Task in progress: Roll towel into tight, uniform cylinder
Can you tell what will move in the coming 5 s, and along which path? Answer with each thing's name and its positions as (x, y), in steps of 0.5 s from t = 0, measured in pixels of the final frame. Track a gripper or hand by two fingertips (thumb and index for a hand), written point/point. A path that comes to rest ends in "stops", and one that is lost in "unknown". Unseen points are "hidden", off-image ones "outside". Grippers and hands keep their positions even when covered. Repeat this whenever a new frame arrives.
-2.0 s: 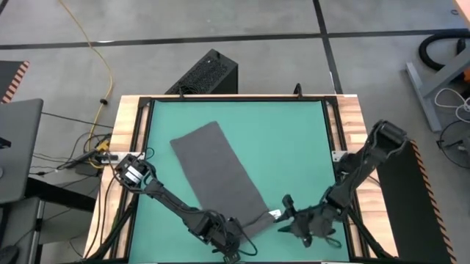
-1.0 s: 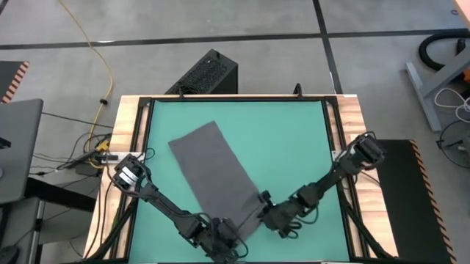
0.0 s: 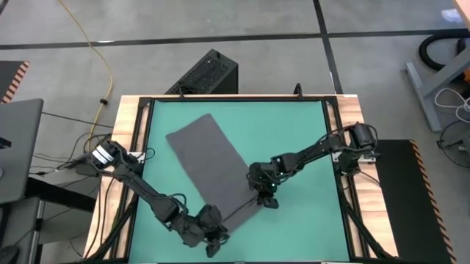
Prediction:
gray towel: (214, 175) (216, 173) (217, 173) (218, 174) (219, 176) (225, 180) (224, 181) (224, 179) (224, 173) stops
hand on the right: outside outside outside outside outside outside outside outside outside (405, 8)/(406, 15) (405, 37)/(405, 44)
robot's left gripper: (229, 232)/(230, 237) (236, 223)/(237, 227) (236, 224)/(237, 227) (237, 227)/(237, 227) (237, 230)/(237, 230) (241, 240)/(241, 240) (238, 241)/(238, 241) (243, 239)/(243, 241) (240, 226)/(241, 232) (237, 227)/(237, 228) (237, 227)/(237, 227)
robot's right gripper: (257, 204)/(257, 203) (259, 205)/(259, 203) (265, 203)/(263, 196) (271, 215)/(267, 207) (265, 207)/(262, 199) (273, 216)/(272, 214) (271, 211)/(271, 210) (268, 206)/(268, 205) (266, 202)/(266, 200) (269, 199)/(268, 194) (278, 200)/(274, 190)

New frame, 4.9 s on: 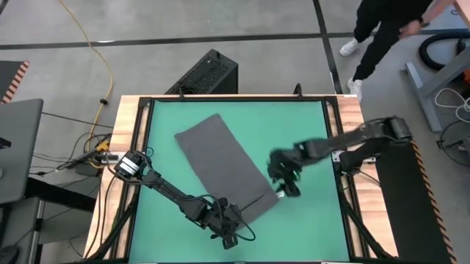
gray towel: (225, 171) (225, 171) (224, 172) (231, 175) (234, 174) (235, 174) (236, 172) stops
hand on the left: outside (371, 35)/(364, 37) (358, 87)/(350, 87) (378, 126)/(372, 125) (393, 175)/(387, 172) (406, 234)/(399, 229) (399, 244)/(394, 237) outside outside outside outside
hand on the right: (400, 30)/(400, 37) (425, 65)/(424, 73) (451, 91)/(452, 100) (445, 139)/(446, 147) outside outside outside outside outside outside outside
robot's left gripper: (237, 227)/(237, 227) (237, 228)/(237, 228) (241, 233)/(241, 233) (246, 229)/(246, 229) (246, 229)/(247, 237) (247, 218)/(249, 231) (244, 212)/(248, 224) (243, 216)/(244, 217) (243, 215)/(243, 216) (244, 216)/(244, 216) (241, 213)/(243, 218)
robot's right gripper: (276, 194)/(273, 184) (280, 209)/(274, 200) (269, 200)/(266, 196) (277, 210)/(277, 209) (278, 209)/(277, 207) (276, 205)/(275, 203) (274, 201)/(274, 200) (276, 196)/(276, 190) (284, 194)/(280, 185) (283, 202)/(279, 193) (278, 196)/(277, 193)

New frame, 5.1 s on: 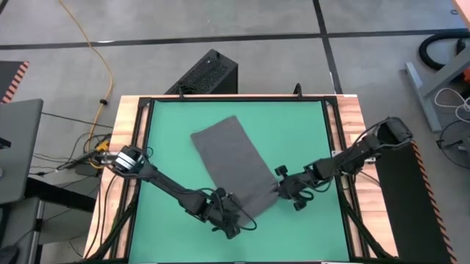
gray towel: (236, 169) (240, 169) (243, 169) (244, 168) (245, 167) (246, 166) (245, 167) (244, 167) (241, 168) (243, 166) (244, 163)
robot's left gripper: (238, 211)/(240, 217) (253, 206)/(255, 212) (257, 215)/(258, 221) (251, 212)/(253, 219) (247, 203)/(250, 210) (247, 205)/(247, 206) (247, 206)/(247, 206) (248, 209)/(248, 209) (243, 205)/(244, 211) (244, 201)/(246, 208) (247, 202)/(248, 211)
robot's right gripper: (279, 197)/(278, 194) (282, 201)/(282, 199) (282, 198)/(282, 196) (281, 195)/(281, 193) (281, 195)/(281, 193) (282, 191)/(281, 183) (287, 201)/(282, 189) (280, 197)/(276, 186) (276, 188)/(275, 186) (275, 186)/(275, 185) (275, 183)/(275, 182)

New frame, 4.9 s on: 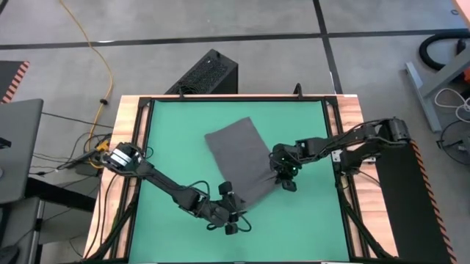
hand on the left: outside outside outside outside outside outside outside outside outside (419, 175)/(414, 183) (420, 221)/(416, 228)
robot's left gripper: (246, 203)/(248, 212) (246, 195)/(249, 205) (247, 195)/(247, 196) (245, 197)/(245, 197) (245, 195)/(245, 196) (233, 192)/(236, 198) (240, 194)/(241, 202) (248, 192)/(248, 205) (245, 186)/(247, 198) (240, 191)/(243, 203) (240, 192)/(241, 197)
robot's right gripper: (275, 183)/(274, 182) (275, 181)/(275, 180) (277, 180)/(276, 174) (281, 190)/(276, 180) (275, 182)/(272, 173) (272, 181)/(271, 179) stops

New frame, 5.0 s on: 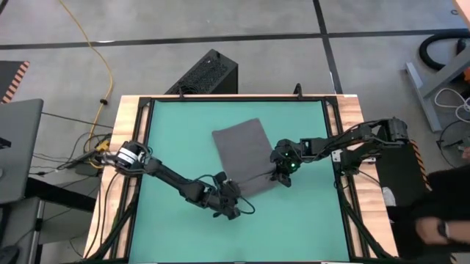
gray towel: (247, 160) (248, 158) (247, 158) (245, 157) (244, 156) (243, 155) (244, 153) stops
hand on the left: (420, 221)/(416, 228) outside outside outside outside outside outside (449, 224)/(448, 231) (428, 228)/(428, 238) outside outside
robot's left gripper: (240, 192)/(241, 197) (242, 195)/(242, 195) (240, 191)/(241, 192) (235, 189)/(235, 190) (233, 190)/(235, 193) (227, 179)/(229, 182) (236, 172)/(238, 176) (233, 171)/(234, 172) stops
robot's right gripper: (270, 180)/(271, 178) (270, 177)/(270, 171) (279, 181)/(276, 171) (270, 179)/(268, 169) (268, 171)/(268, 170) (268, 168)/(268, 166) (266, 167)/(266, 166) (264, 167)/(265, 164) (266, 160)/(267, 154) (273, 174)/(271, 164) (270, 170)/(268, 161)

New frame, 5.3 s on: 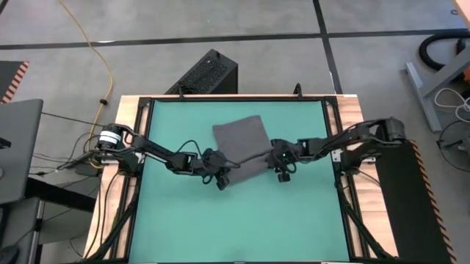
gray towel: (244, 150) (246, 151) (247, 150) (248, 150) (249, 149) (252, 150) (254, 147) (254, 146) (252, 145) stops
robot's left gripper: (231, 169)/(231, 169) (237, 171)/(237, 171) (237, 176)/(237, 186) (241, 172)/(242, 183) (238, 168)/(241, 179) (241, 175)/(241, 176) (238, 170)/(239, 171) (235, 167)/(236, 168) (235, 167)/(235, 167) (237, 167)/(238, 168) (230, 165)/(232, 166)
robot's right gripper: (268, 169)/(267, 162) (272, 168)/(272, 166) (272, 166)/(272, 164) (272, 166)/(272, 165) (273, 167)/(273, 165) (275, 168)/(275, 166) (276, 166)/(277, 160) (273, 164)/(273, 153) (265, 165)/(266, 156) (267, 152)/(267, 150) (267, 153)/(268, 152)

